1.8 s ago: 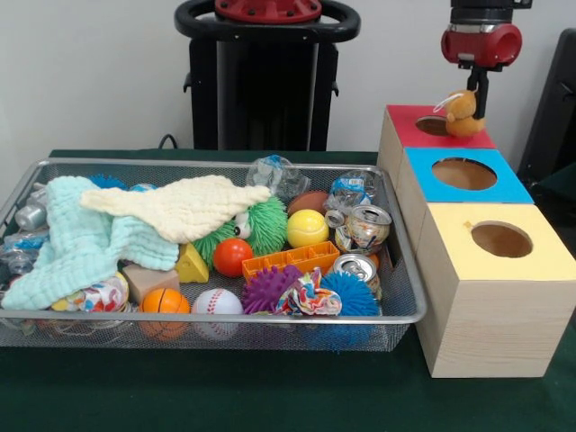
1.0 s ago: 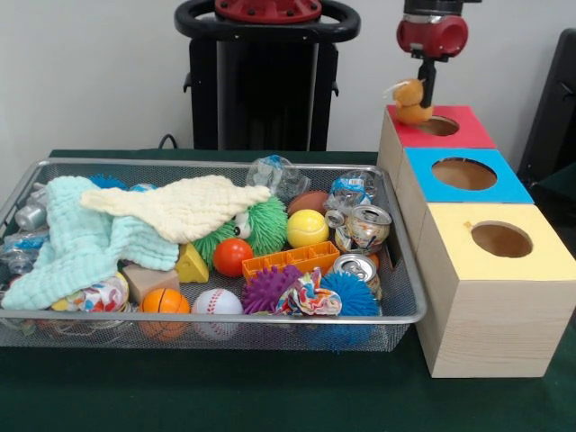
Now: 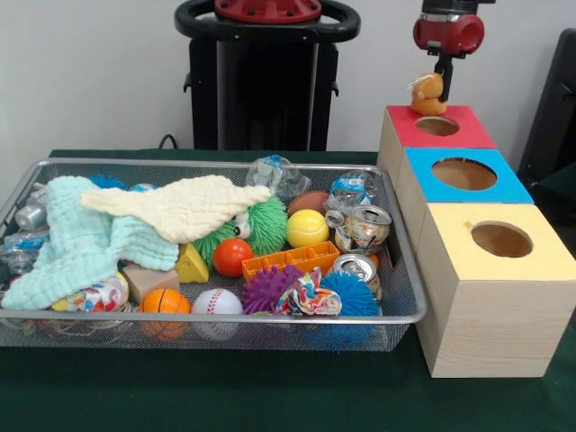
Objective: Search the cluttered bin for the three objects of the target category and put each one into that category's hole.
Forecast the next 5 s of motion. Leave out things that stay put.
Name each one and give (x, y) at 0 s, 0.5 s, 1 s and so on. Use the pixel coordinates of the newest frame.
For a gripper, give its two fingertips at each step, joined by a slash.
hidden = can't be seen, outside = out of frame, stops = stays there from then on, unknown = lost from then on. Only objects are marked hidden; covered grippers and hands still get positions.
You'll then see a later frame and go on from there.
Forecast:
small orange plush animal: (428, 95) (420, 97) (407, 105) stops
gripper: (433, 97)/(433, 97) (431, 106)/(415, 101) (424, 110)/(408, 105) (426, 111)/(412, 105) (425, 111)/(412, 105) (434, 109)/(421, 103) (463, 90)/(447, 84) (484, 77)/(465, 72) (474, 56)/(457, 55) (485, 43)/(468, 43) (446, 67)/(432, 65)

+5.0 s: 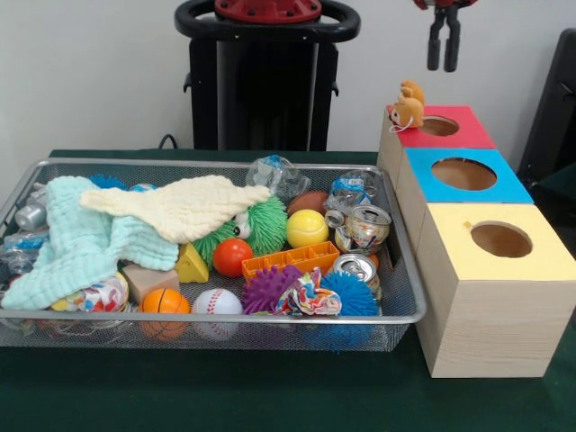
gripper: (446, 67)/(432, 65) (386, 79)/(369, 77) (348, 87)/(327, 83) (374, 82)/(350, 80) (385, 65)/(360, 65) (400, 78)/(374, 77) (463, 95)/(432, 93) (437, 98)/(407, 96) (436, 88)/(405, 87) (482, 99)/(449, 98) (454, 114)/(423, 112)

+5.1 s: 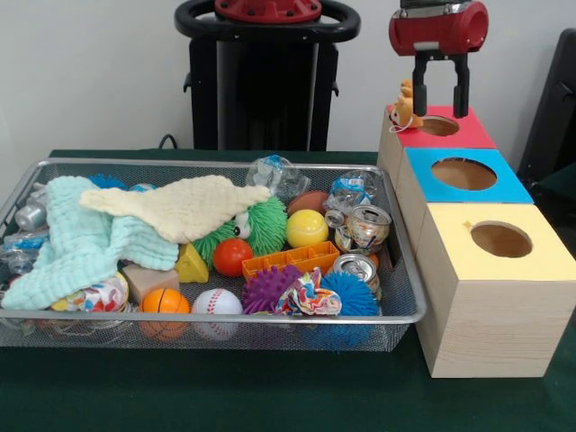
gripper: (449, 114)/(419, 113) (448, 112)/(418, 111) (439, 108)/(410, 107) (426, 108)/(398, 108) (441, 114)/(412, 114) (427, 124)/(399, 123) (395, 133)/(370, 131) (395, 136)/(370, 134) (422, 98)/(393, 100) (438, 81)/(407, 85) (464, 73)/(433, 75)

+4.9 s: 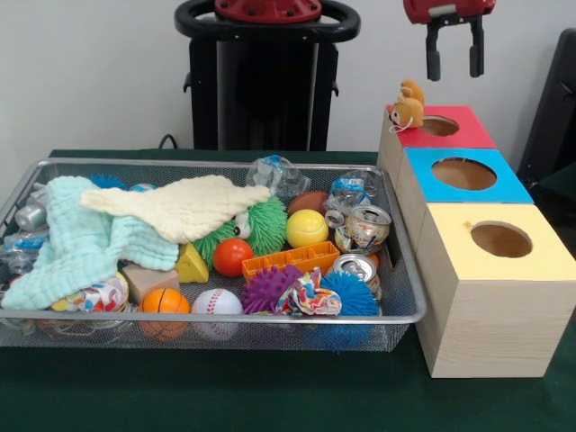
gripper: (464, 75)/(432, 77) (452, 65)/(423, 67) (414, 47)/(387, 49) (428, 49)/(401, 51) (420, 78)/(395, 78) (400, 91)/(377, 90) (400, 90)/(376, 90) (421, 94)/(396, 94) (419, 104)/(397, 102) (403, 107)/(403, 107) (405, 107)/(405, 107)

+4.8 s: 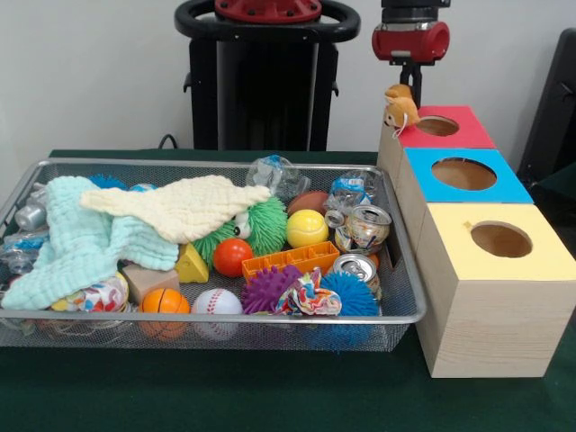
small orange plush animal: (401, 107) (405, 104) (417, 103) (436, 107) (442, 115) (442, 118) (442, 120) (441, 121) (439, 121) stops
gripper: (404, 107)/(404, 107) (408, 106)/(408, 106) (416, 103)/(416, 103) (440, 105)/(440, 105) (445, 113)/(445, 113) (444, 117)/(444, 117) (442, 123)/(442, 123) (442, 124)/(442, 124) (447, 129)/(430, 127) (437, 127)/(436, 127) (433, 126)/(433, 126)

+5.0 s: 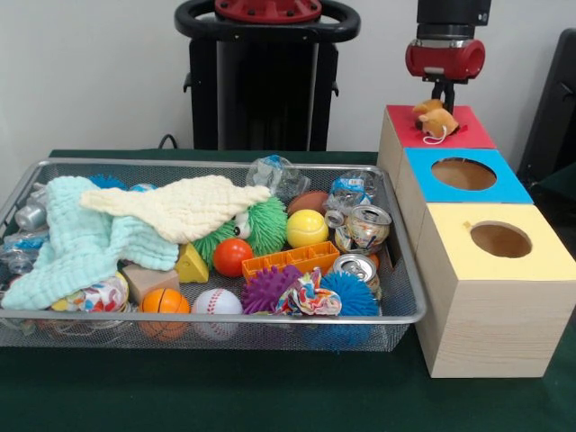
small orange plush animal: (435, 120) (441, 118) (446, 116) (449, 119) (450, 123) hidden hidden hidden hidden hidden hidden
gripper: (434, 124)/(434, 124) (449, 119)/(428, 116) (458, 118)/(433, 115) (462, 116)/(437, 113) (462, 106)/(437, 106) (462, 111)/(437, 110) (473, 123)/(448, 122) (450, 114)/(426, 114) (407, 104)/(387, 102) (385, 146)/(366, 141) (349, 187)/(333, 179)

